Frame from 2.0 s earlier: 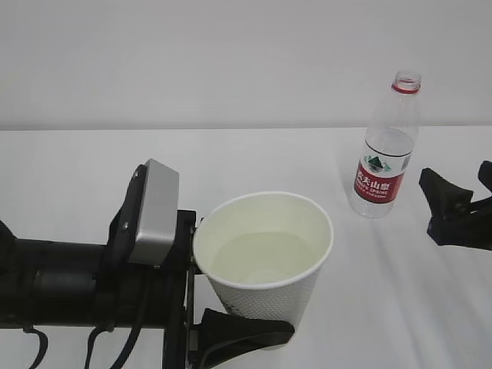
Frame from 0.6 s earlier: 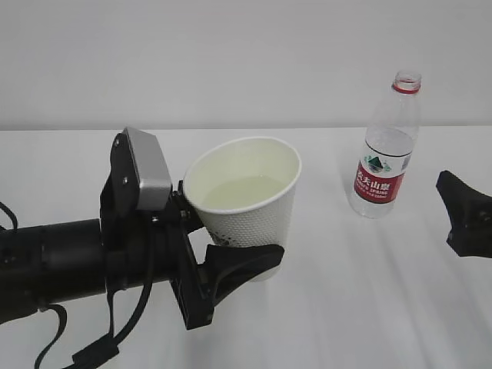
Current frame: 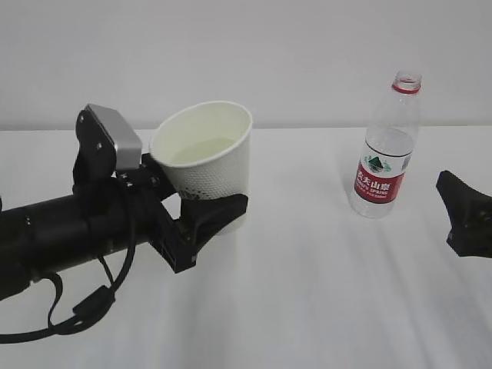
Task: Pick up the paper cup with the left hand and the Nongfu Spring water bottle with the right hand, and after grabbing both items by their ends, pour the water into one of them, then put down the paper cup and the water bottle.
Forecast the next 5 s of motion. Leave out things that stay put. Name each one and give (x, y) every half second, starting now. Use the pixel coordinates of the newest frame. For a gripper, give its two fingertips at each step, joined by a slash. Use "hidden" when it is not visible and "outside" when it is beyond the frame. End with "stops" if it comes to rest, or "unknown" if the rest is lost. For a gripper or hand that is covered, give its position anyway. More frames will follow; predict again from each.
white paper cup: (205, 165) (162, 149) (119, 133) (85, 124) (61, 124) (47, 129) (38, 138) (43, 146) (55, 148) (67, 151) (71, 154)
robot's left gripper: (218, 175)/(245, 203) (172, 153)/(200, 172) (127, 139)/(157, 153) (87, 132)/(119, 140) (63, 137)/(96, 142) (53, 145)/(87, 147) (38, 150)/(74, 150) (46, 166)/(80, 166) (56, 159)/(89, 160) (68, 160)/(99, 160) (72, 164)/(102, 164)

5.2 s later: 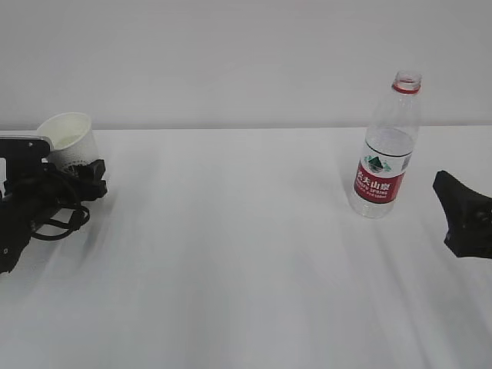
robot's left gripper: (72, 164)/(102, 164) (65, 159)/(105, 159) (58, 164)/(100, 164) (34, 175)/(78, 175) outside/(45, 160) outside/(8, 112) outside outside outside outside outside
robot's right gripper: (440, 187)/outside (440, 187)/(490, 177) (440, 187)/(490, 177) (439, 187)/(490, 177) (440, 187)/(490, 177) (445, 184)/outside (480, 145)/outside outside outside outside outside

